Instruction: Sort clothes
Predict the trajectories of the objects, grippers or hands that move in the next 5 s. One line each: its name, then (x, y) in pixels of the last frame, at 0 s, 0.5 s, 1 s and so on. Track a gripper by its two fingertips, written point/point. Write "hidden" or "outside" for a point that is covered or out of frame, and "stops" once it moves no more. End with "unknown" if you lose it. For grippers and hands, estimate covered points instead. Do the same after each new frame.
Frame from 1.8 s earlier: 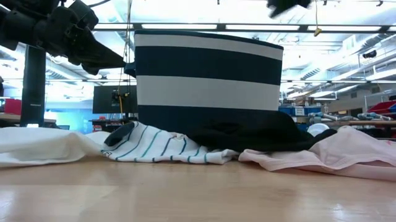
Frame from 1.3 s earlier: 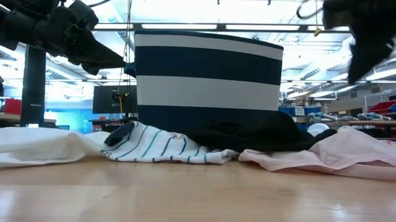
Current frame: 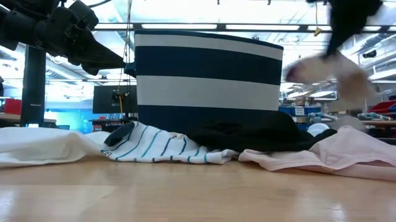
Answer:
pale pink sock with maroon toe: (335, 83) (254, 1) (238, 23) hidden hidden hidden hidden hidden hidden hidden hidden
teal sock: hidden hidden hidden hidden hidden hidden hidden hidden (385, 105) (329, 56) (258, 18)
robot's right gripper: (326, 57)/(326, 57) outside (239, 13)/(239, 13) (253, 54)/(257, 56) (282, 28)/(287, 33) (351, 42)/(355, 49) outside outside outside (344, 23)/(344, 23) outside

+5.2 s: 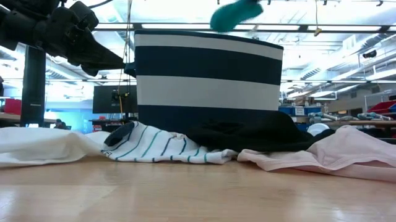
white garment: (49, 146) (49, 146) (49, 146) (49, 146) (49, 146) (49, 146) (52, 146) (75, 123) (126, 67) (151, 54) (169, 53)
pale pink sock with maroon toe: hidden hidden hidden hidden hidden hidden hidden hidden (146, 134) (146, 138) (145, 142)
robot's left gripper: (125, 65)/(122, 61) (125, 65)/(122, 61) (125, 66)/(122, 62) (128, 54)/(126, 49) (128, 33)/(124, 24) (96, 100)/(97, 95) (86, 150)/(89, 149) (96, 99)/(96, 99) outside outside outside
robot's right gripper: (248, 1)/(249, 2) (227, 44)/(231, 47) (250, 11)/(256, 19) (269, 14)/(273, 21) (279, 47)/(282, 53) (281, 58)/(284, 61) (283, 55)/(285, 58) (283, 56)/(286, 60) (269, 81)/(270, 86) (266, 98)/(267, 103) (260, 94)/(262, 100)

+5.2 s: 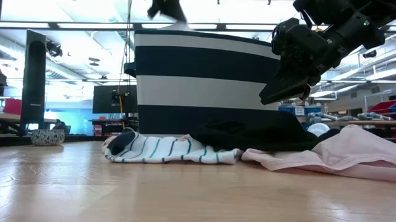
black garment: (260, 134) (260, 134) (260, 134) (260, 134) (260, 133) (250, 122) (225, 94) (210, 77) hidden hidden hidden
robot's left gripper: (185, 22)/(186, 21) (169, 80)/(173, 79) (178, 48)/(182, 45) outside (147, 11)/(145, 1) (139, 42)/(137, 34) (134, 56)/(132, 49) (132, 62)/(131, 55) (132, 66)/(130, 60) stops
robot's right gripper: (261, 94)/(262, 100) (261, 94)/(262, 100) (261, 95)/(262, 100) (260, 94)/(262, 99) (256, 113)/(255, 116) (231, 135)/(231, 135) (221, 30)/(221, 30) outside (225, 0)/(225, 0) (214, 79)/(218, 80) (211, 93)/(221, 96)

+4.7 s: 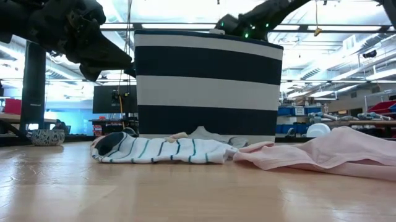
gray sock: (214, 139) (214, 139) (214, 139) (214, 139) (216, 139) (221, 100) (226, 43) hidden hidden hidden hidden
robot's left gripper: (132, 65)/(131, 60) (132, 65)/(131, 60) (137, 71)/(137, 66) (185, 99)/(187, 97) (197, 146)/(202, 146) (217, 82)/(217, 82) outside (194, 28)/(194, 27) (186, 81)/(187, 81) (191, 65)/(194, 62) (179, 19)/(180, 15)
robot's right gripper: (211, 95)/(219, 97) (215, 68)/(224, 73) (235, 6)/(241, 15) outside outside outside/(299, 1) (291, 31)/(294, 41) (287, 44)/(291, 53) stops

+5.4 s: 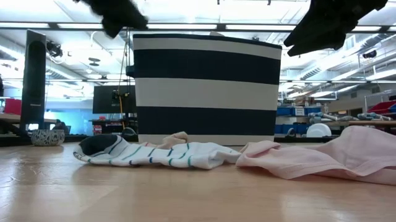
pale pink sock with maroon toe: (145, 146) (145, 146) (145, 146) (160, 117) (187, 54) (204, 16) hidden hidden hidden hidden hidden
pink garment: (330, 157) (330, 157) (330, 157) (330, 157) (330, 157) (330, 157) (330, 157) (330, 157) (330, 157) (330, 157) (320, 142)
robot's left gripper: (148, 28)/(148, 22) (112, 103)/(113, 100) (103, 148)/(104, 147) (143, 86)/(143, 86) outside (196, 22)/(196, 22) (212, 80)/(213, 80) (211, 64)/(214, 60) (190, 14)/(191, 8) (157, 8)/outside (143, 31)/(141, 23)
robot's right gripper: (286, 41)/(290, 51) (286, 41)/(289, 51) (285, 40)/(289, 50) (285, 39)/(289, 50) (283, 39)/(287, 50) (282, 42)/(286, 52) (282, 43)/(286, 52) (283, 44)/(287, 53) (295, 31)/(295, 46) (342, 92)/(332, 102) (369, 156)/(358, 159)

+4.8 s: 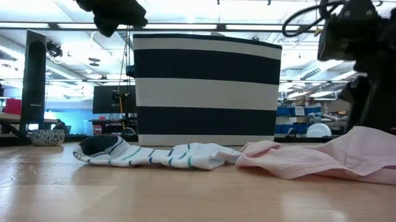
pink garment: (330, 157) (305, 120) (281, 83) (242, 26) (214, 12) hidden hidden hidden hidden hidden hidden
white sock with teal stripes: (157, 154) (155, 153) (153, 153) (152, 153) (152, 153) (152, 153) (152, 153) (152, 153) (153, 152) (159, 146) (164, 142)
robot's left gripper: (147, 22)/(145, 14) (137, 49)/(135, 41) (134, 62)/(131, 54) (134, 63)/(132, 55) (132, 67)/(130, 61) (132, 68)/(130, 61) (132, 68)/(130, 61) (130, 74)/(128, 67) (129, 102)/(124, 97) (118, 154)/(113, 151) (138, 101)/(138, 101)
robot's right gripper: (364, 134)/(350, 140) (346, 130)/(345, 130) outside outside outside (199, 34)/(200, 34) (198, 89)/(205, 93) (206, 52)/(213, 59) outside/(227, 1) outside outside

